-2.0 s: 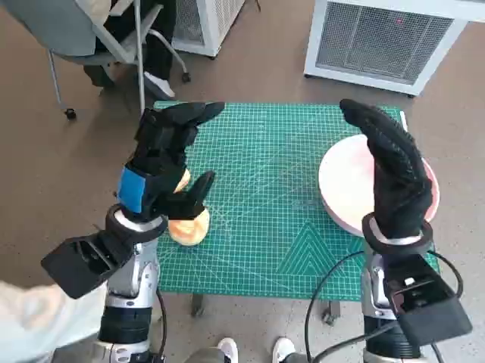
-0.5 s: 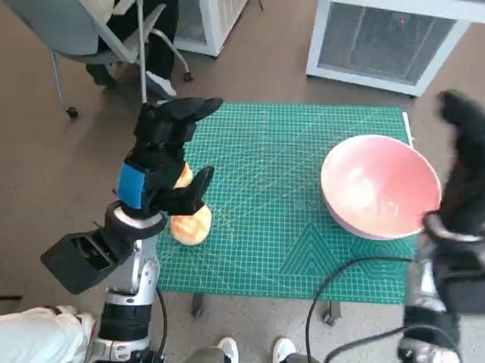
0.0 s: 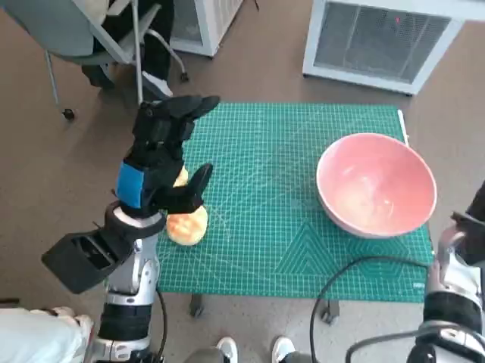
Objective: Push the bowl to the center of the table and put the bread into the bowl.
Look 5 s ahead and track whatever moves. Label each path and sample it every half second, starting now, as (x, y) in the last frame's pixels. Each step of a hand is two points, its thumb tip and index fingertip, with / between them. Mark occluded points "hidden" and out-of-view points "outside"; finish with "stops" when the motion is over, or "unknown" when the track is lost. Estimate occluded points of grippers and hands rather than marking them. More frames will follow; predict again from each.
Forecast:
pink bowl: (377, 186) (377, 186) (377, 186) (354, 180) (323, 178) (307, 179) (299, 179) stops
hand on the left: (209, 166)/(218, 99) (208, 165)/(215, 98) (205, 164)/(213, 98) (203, 165)/(208, 98) (199, 167)/(203, 99) (193, 164)/(192, 98) (184, 158)/(174, 94) (158, 163)/(155, 106) (156, 174)/(162, 121) (162, 186)/(172, 137) (167, 191)/(182, 146)
hand on the right: outside (483, 170)/(480, 150) (483, 163)/(455, 150) (443, 151)/(414, 144) (406, 137)/(379, 133) (397, 122)/(366, 117) (403, 101)/(365, 93) (418, 98)/(366, 60) (367, 131)/(333, 93) (346, 128)/(330, 102) (340, 127)/(326, 103)

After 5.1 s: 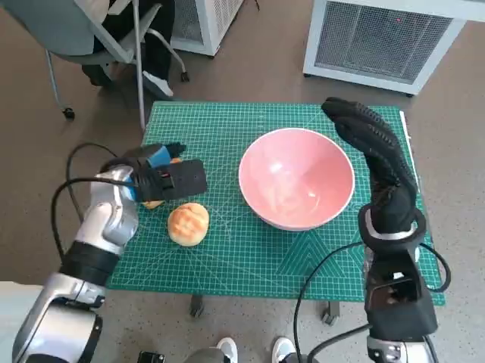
oblong striped bread: (161, 182) (162, 186) (165, 175) (171, 158) (194, 135) (236, 134) (282, 152) (281, 182) (290, 186) stops
hand on the left: (167, 192)/(183, 147) (170, 193)/(183, 157) (173, 183)/(187, 151) (180, 168)/(194, 136) (205, 148)/(218, 108) (247, 150)/(266, 108) (286, 168)/(315, 130) (275, 189)/(316, 155) (260, 182)/(306, 131) (208, 185)/(245, 129) (188, 204)/(222, 149)
hand on the right: (339, 127)/(326, 104) (339, 127)/(325, 104) (337, 129)/(323, 106) (337, 131)/(322, 108) (340, 133)/(325, 110) (343, 135)/(328, 111) (345, 137)/(330, 113) (348, 142)/(334, 117) (352, 143)/(338, 117) (364, 140)/(349, 117) (366, 140)/(351, 115)

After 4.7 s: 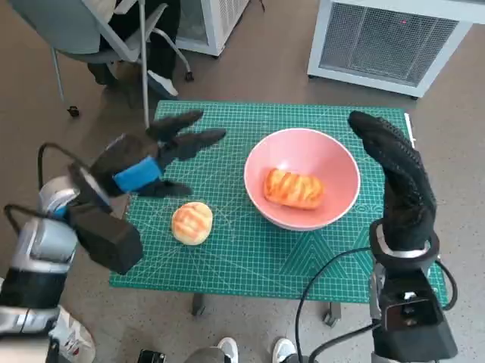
round bread bun: (189, 224) (189, 224) (189, 224) (189, 222) (193, 203) (204, 166) (258, 149) (300, 158) (307, 165) (307, 164) (303, 162)
hand on the left: (189, 191)/(224, 133) (186, 216)/(219, 163) (184, 235)/(218, 188) (183, 237)/(219, 201) (189, 219)/(220, 190) (202, 185)/(228, 152) (254, 169)/(284, 139) (291, 177)/(330, 152) (292, 187)/(337, 157) (286, 185)/(328, 142) (278, 165)/(303, 103)
hand on the right: (367, 141)/(352, 116) (366, 139)/(351, 115) (365, 138)/(349, 113) (364, 139)/(348, 114) (364, 139)/(348, 114) (363, 138)/(347, 112) (363, 136)/(346, 110) (366, 138)/(349, 111) (377, 141)/(360, 114) (389, 143)/(372, 115) (396, 139)/(379, 111)

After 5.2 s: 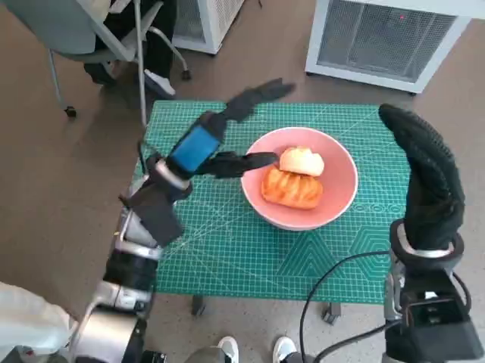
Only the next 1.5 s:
hand on the left: (275, 157)/(293, 87) (253, 163)/(253, 93) (243, 165)/(242, 96) (242, 166)/(242, 97)
hand on the right: (399, 138)/(382, 110) (399, 126)/(382, 98) (398, 124)/(381, 95) (396, 123)/(378, 94)

